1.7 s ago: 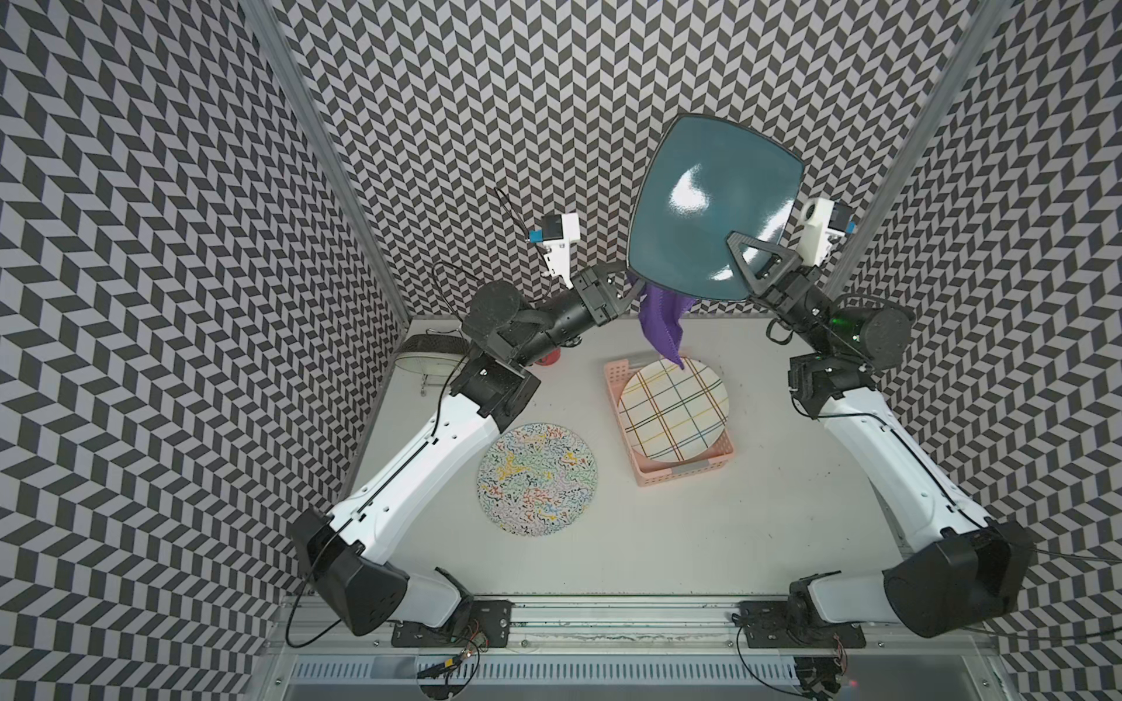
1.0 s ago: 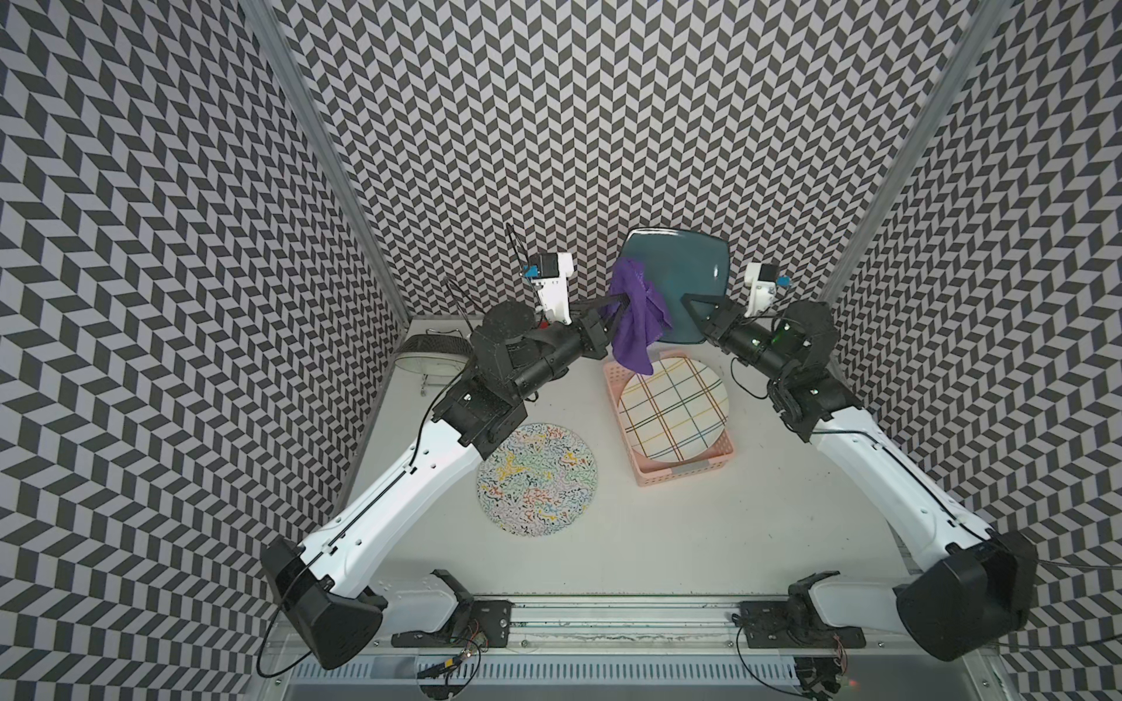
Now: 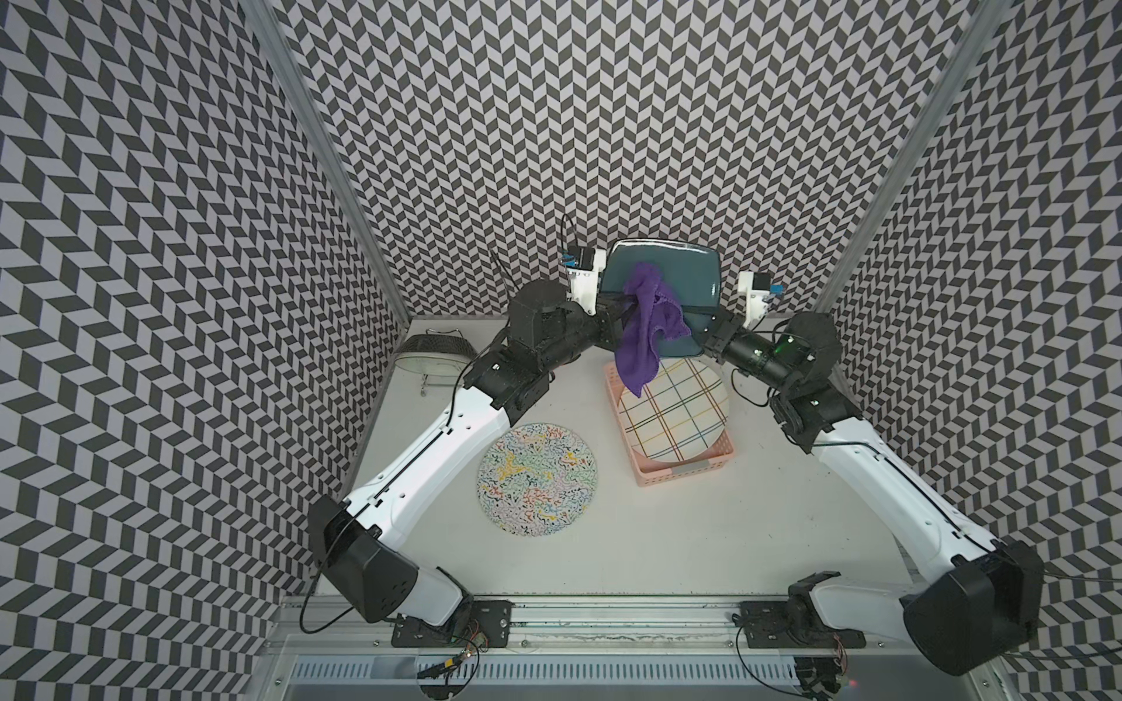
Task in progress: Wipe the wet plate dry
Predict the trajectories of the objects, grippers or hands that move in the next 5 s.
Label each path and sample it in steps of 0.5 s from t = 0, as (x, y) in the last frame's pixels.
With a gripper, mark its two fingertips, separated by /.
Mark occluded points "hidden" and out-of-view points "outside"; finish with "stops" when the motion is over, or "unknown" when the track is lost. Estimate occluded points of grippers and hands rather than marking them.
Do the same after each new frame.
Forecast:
dark teal square plate: (659, 300) (655, 282) (652, 256) (670, 246) (723, 238) (623, 360) (543, 458) stops
purple cloth: (649, 322) (625, 271) hidden hidden (615, 270) (587, 279) (564, 287) (563, 294) (573, 336) (600, 413) (615, 422)
robot's left gripper: (628, 296)/(630, 296) (585, 244)/(585, 243) (651, 254)/(651, 253) (655, 253)/(655, 252) (568, 247)/(569, 247) (553, 260)/(555, 260) (556, 269)/(558, 269) (557, 270)/(558, 270) (559, 334)/(562, 334) (599, 399)/(601, 399) (619, 409)/(621, 408)
robot's right gripper: (678, 308)/(679, 311) (708, 281)/(703, 283) (689, 260)/(684, 261) (683, 262)/(678, 262) (734, 265)/(731, 268) (578, 416)/(582, 416) (558, 454)/(563, 454) (564, 433)/(590, 426) (719, 337)/(749, 349) (706, 379)/(719, 386) (686, 391)/(693, 395)

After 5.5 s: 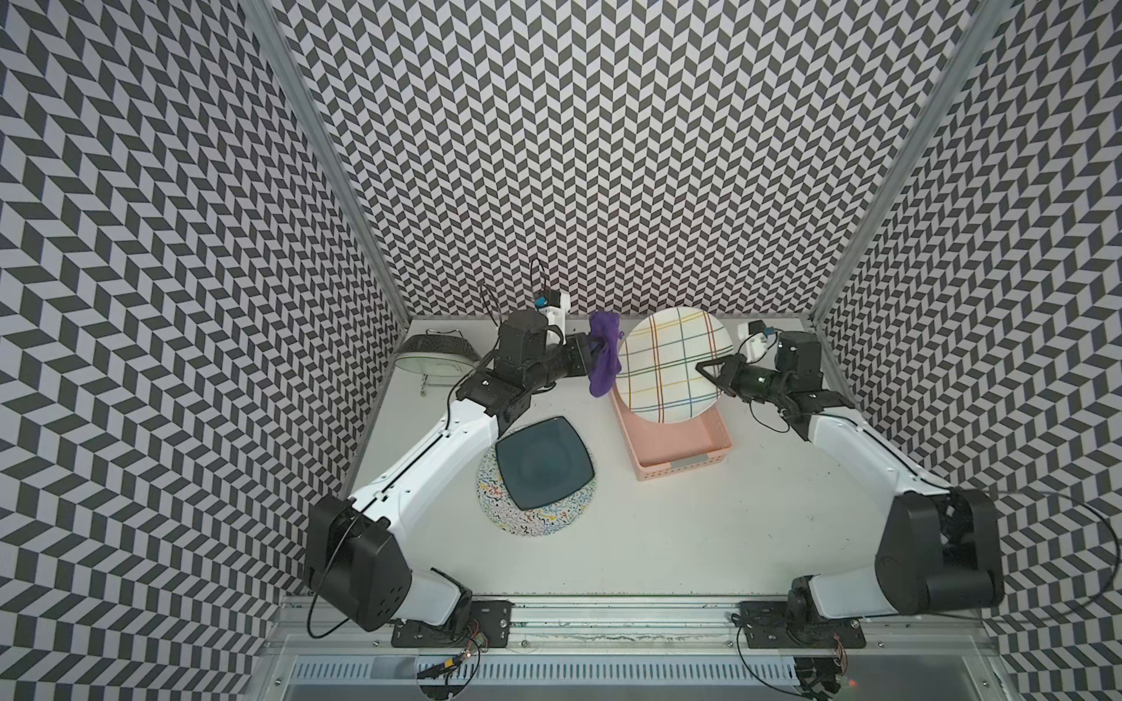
white plaid round plate: (673, 365) (663, 339) (652, 327) (633, 331) (656, 312) (677, 272) (679, 270) (692, 233) (674, 240) (694, 202) (679, 193)
purple cloth: (603, 352) (635, 341) (629, 316) (619, 286) (600, 298) (636, 291) hidden (636, 292) (603, 258) (622, 238) (671, 296)
robot's left gripper: (600, 343)/(602, 343) (657, 348)/(660, 348) (614, 309)/(617, 309) (623, 285)/(625, 285) (604, 298)/(606, 298) (631, 282)/(633, 282) (632, 257)/(630, 256) (665, 265)/(662, 264) (649, 230)/(645, 229) (615, 199)/(612, 199) (657, 266)/(656, 265)
robot's right gripper: (695, 366)/(697, 368) (679, 347)/(680, 350) (664, 345)/(664, 348) (660, 341)/(661, 343) (678, 323)/(679, 325) (708, 286)/(707, 288) (728, 289)/(724, 290) (753, 247)/(748, 247) (706, 269)/(702, 268) (705, 262)/(702, 262) (734, 217)/(730, 217)

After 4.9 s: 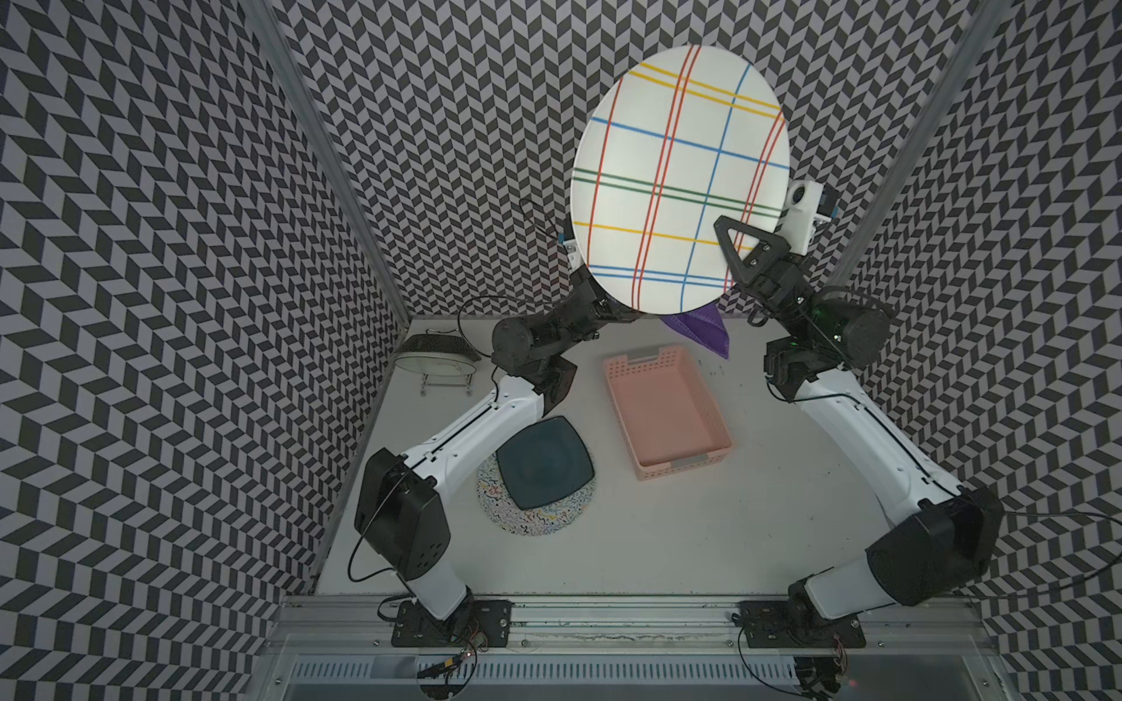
white plaid round plate: (680, 181) (675, 242) (650, 273) (626, 303) (660, 267) (645, 267) (629, 229) (610, 224) (676, 216) (647, 275) (634, 297)
purple cloth: (675, 294) (656, 301) (618, 304) (580, 307) (607, 296) (588, 266) hidden (622, 280) (627, 288) (604, 296) (617, 305)
robot's left gripper: (668, 256)/(666, 255) (637, 278)/(639, 279) (600, 271)/(603, 271) (567, 275)/(570, 275) (623, 271)/(626, 272) (568, 246)/(566, 245) (619, 252)/(616, 252) (639, 246)/(637, 245) (613, 271)/(614, 271) (588, 266)/(591, 265) (615, 267)/(619, 268)
robot's right gripper: (719, 220)/(715, 219) (705, 264)/(704, 265) (644, 338)/(644, 338) (652, 316)/(653, 317) (667, 284)/(667, 285) (696, 282)/(693, 283) (698, 239)/(694, 239) (657, 252)/(654, 252) (737, 228)/(736, 229) (679, 285)/(680, 286) (655, 309)/(657, 310)

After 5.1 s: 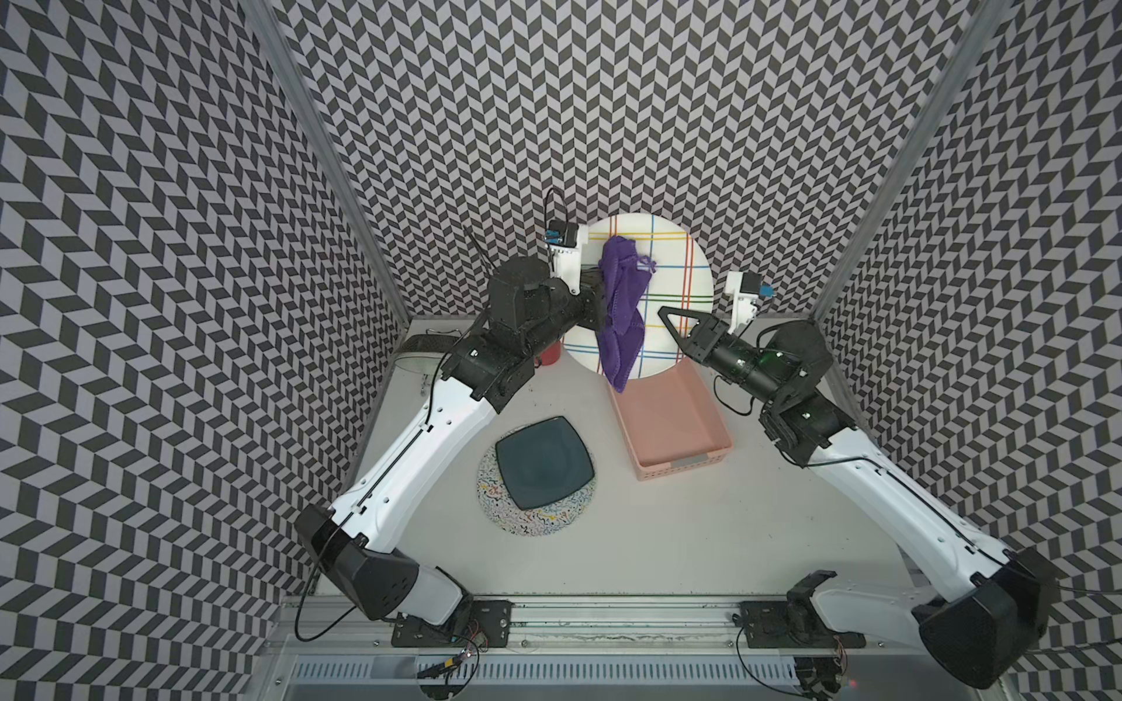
white plaid round plate: (633, 298) (662, 291) (648, 283) (623, 276) (634, 276) (659, 313) (550, 436) (535, 459) stops
purple cloth: (622, 307) (583, 307) hidden hidden hidden (545, 280) (546, 302) (546, 307) (546, 315) (547, 324) (560, 367)
robot's left gripper: (608, 274)/(611, 274) (578, 281)/(580, 281) (567, 278)/(566, 277) (611, 270)/(609, 269) (619, 266)/(617, 265) (538, 258)/(539, 258) (539, 281)/(541, 280) (539, 287)/(541, 286) (536, 287)/(538, 287) (539, 306)/(542, 305) (523, 331)/(563, 323)
robot's right gripper: (659, 311)/(660, 312) (686, 302)/(685, 304) (670, 313)/(667, 314) (685, 260)/(681, 260) (686, 252)/(682, 252) (680, 327)/(681, 329) (568, 430)/(570, 430) (562, 447)/(568, 448) (576, 448)/(599, 446) (597, 401)/(620, 400) (687, 360)/(715, 367)

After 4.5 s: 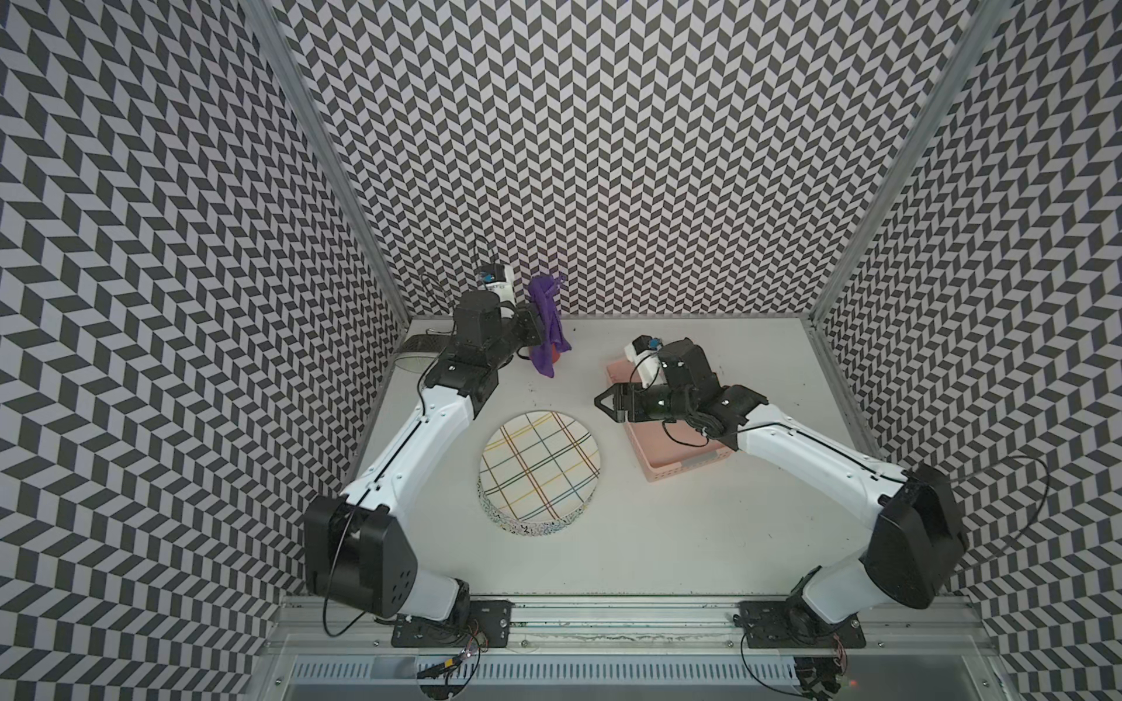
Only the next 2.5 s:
purple cloth: (547, 324) (560, 367) stops
robot's left gripper: (539, 306)/(542, 305) (523, 331)/(563, 323) (437, 407)/(483, 394) (435, 410)/(477, 401) (441, 405)/(486, 400) (441, 403)/(485, 398)
robot's right gripper: (597, 401)/(620, 400) (687, 360)/(715, 367) (755, 403)/(802, 414) (754, 409)/(800, 414) (751, 401)/(796, 408) (751, 399)/(797, 406)

